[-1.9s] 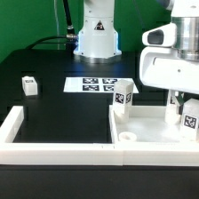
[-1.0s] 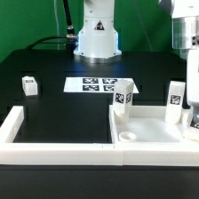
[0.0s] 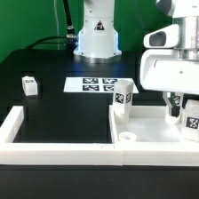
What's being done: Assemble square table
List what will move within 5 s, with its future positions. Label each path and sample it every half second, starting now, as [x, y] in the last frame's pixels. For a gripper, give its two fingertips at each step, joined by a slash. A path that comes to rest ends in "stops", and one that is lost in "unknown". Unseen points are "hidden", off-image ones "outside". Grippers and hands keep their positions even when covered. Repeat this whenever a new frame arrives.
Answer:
gripper: [180, 116]/outside [187, 118]/outside [197, 117]/outside [197, 118]/outside [184, 116]/outside [181, 116]/outside [187, 112]/outside [188, 112]/outside [188, 111]/[196, 116] [189, 110]/[192, 115] [190, 109]/[193, 117]

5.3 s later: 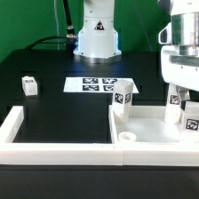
white table leg: [191, 123] [191, 123] [190, 122] [190, 122] [189, 122] [188, 122] stops
gripper: [188, 110]/outside [175, 113]/outside [181, 114]/outside [184, 114]/[195, 118] [190, 114]/[190, 119] [185, 113]/[182, 118] [168, 92]/[166, 97] [148, 84]/[146, 88] [107, 69]/[110, 69] [85, 68]/[100, 67] [56, 74]/[81, 74]

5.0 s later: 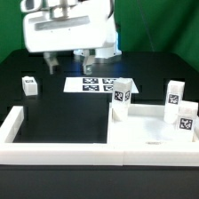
white table leg: [30, 86] [30, 86] [30, 86] [30, 86] [30, 86] [30, 86] [30, 86] [31, 86] [32, 86] [32, 86] [37, 78]
gripper: [56, 74]/[81, 74] [37, 78]/[67, 78] [32, 84]/[61, 82] [34, 83]/[62, 81] [8, 83]/[36, 80] [13, 87]/[40, 83] [14, 87]/[41, 82] [20, 85]/[44, 82] [23, 85]/[41, 82] [26, 84]/[37, 83] [31, 79]/[43, 77]

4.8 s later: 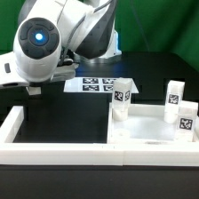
white table leg: [32, 86] [43, 67] [41, 72] [44, 55] [66, 66] [96, 73] [104, 90] [119, 92] [121, 98] [123, 102] [124, 109]
gripper: [26, 84]/[37, 83] [35, 66]/[48, 63] [37, 66]/[50, 64] [34, 49]/[49, 48] [72, 59]/[88, 58] [85, 60]/[103, 62] [101, 79]/[117, 79] [109, 79]/[126, 79] [114, 87]/[131, 88] [113, 94]/[129, 94] [116, 102]/[133, 103]

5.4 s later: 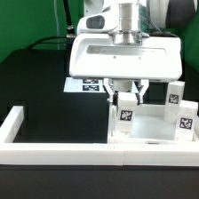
white table leg: [186, 121] [186, 121] [186, 121] [186, 121] [186, 121] [187, 121] [188, 121] [191, 122] stops
white table leg: [126, 115] [123, 115] [122, 116] [122, 116] [122, 116] [122, 116] [122, 117] [124, 118] stops
gripper: [116, 104]/[133, 105] [107, 104]/[142, 105] [107, 105]/[143, 104] [104, 107]/[142, 105] [101, 107]/[139, 105] [106, 107]/[134, 105] [112, 107]/[129, 107] [115, 107]/[125, 111] [118, 105]/[122, 111] [113, 107]/[131, 117] [109, 111]/[141, 118]

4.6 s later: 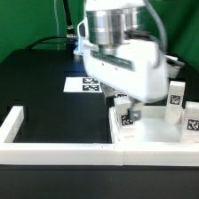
white table leg: [126, 119] [126, 119] [126, 119] [129, 119] [130, 119] [127, 119] [128, 119] [128, 119] [129, 119] [130, 120] [128, 120]
gripper: [113, 110]/[137, 119] [108, 112]/[143, 117] [113, 113]/[137, 117] [118, 113]/[129, 117] [123, 112]/[119, 118] [128, 110]/[138, 121] [116, 112]/[146, 119] [118, 114]/[142, 118] [125, 114]/[134, 119] [135, 115]/[132, 121] [124, 114]/[144, 120]

